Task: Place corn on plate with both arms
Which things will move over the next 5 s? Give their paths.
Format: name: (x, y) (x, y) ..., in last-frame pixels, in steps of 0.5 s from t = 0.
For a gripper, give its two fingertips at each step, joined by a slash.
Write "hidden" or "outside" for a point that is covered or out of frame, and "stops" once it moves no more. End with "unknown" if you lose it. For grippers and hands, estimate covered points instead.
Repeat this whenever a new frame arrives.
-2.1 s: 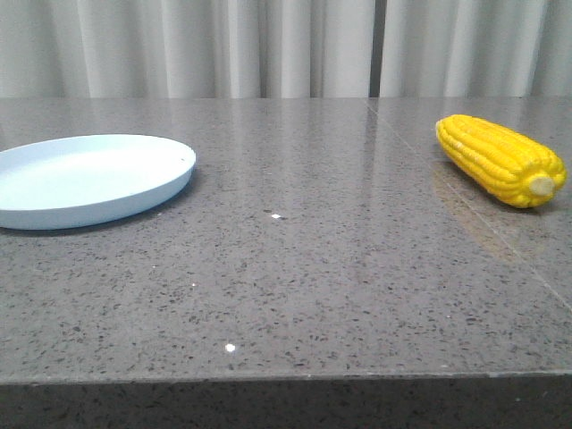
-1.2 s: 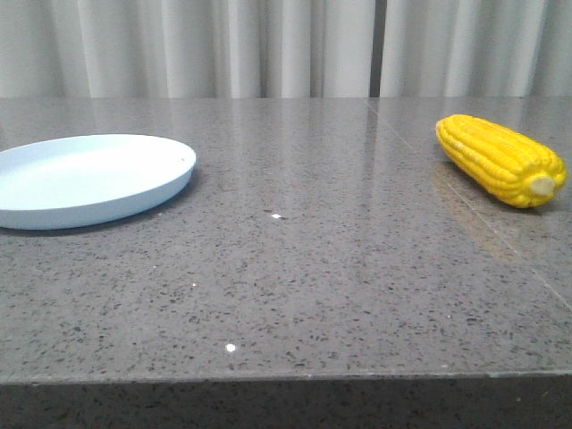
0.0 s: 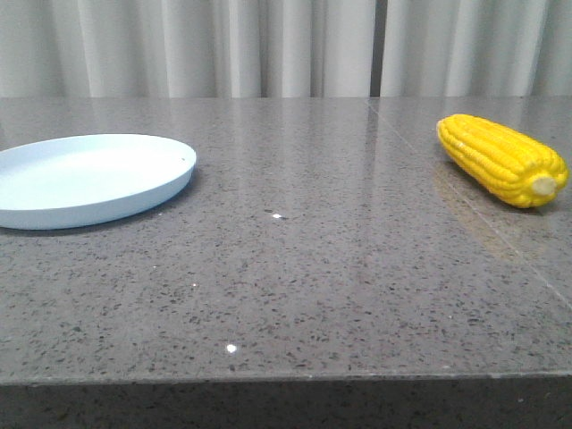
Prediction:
light blue plate: (79, 181) (79, 181) (79, 181) (79, 181) (90, 172) (146, 124) (202, 76) (231, 121) (259, 168) (271, 187) (271, 187)
robot's left gripper: outside outside outside outside outside outside (101, 49)/(103, 49) (168, 147)/(177, 144) (90, 18)/(110, 15) outside outside

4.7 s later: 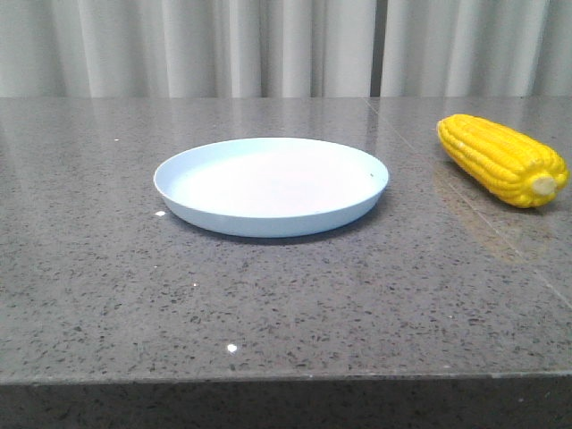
yellow corn cob: (501, 161) (501, 161) (501, 161) (501, 161) (502, 161) (451, 145) (364, 120) (301, 123) (281, 165) stops
robot's right gripper: outside outside outside outside (470, 123)/(533, 138) (470, 144)/(513, 155) (385, 63)/(433, 68) (265, 136)/(315, 141) (243, 149)/(312, 159) (322, 8)/(394, 25) outside

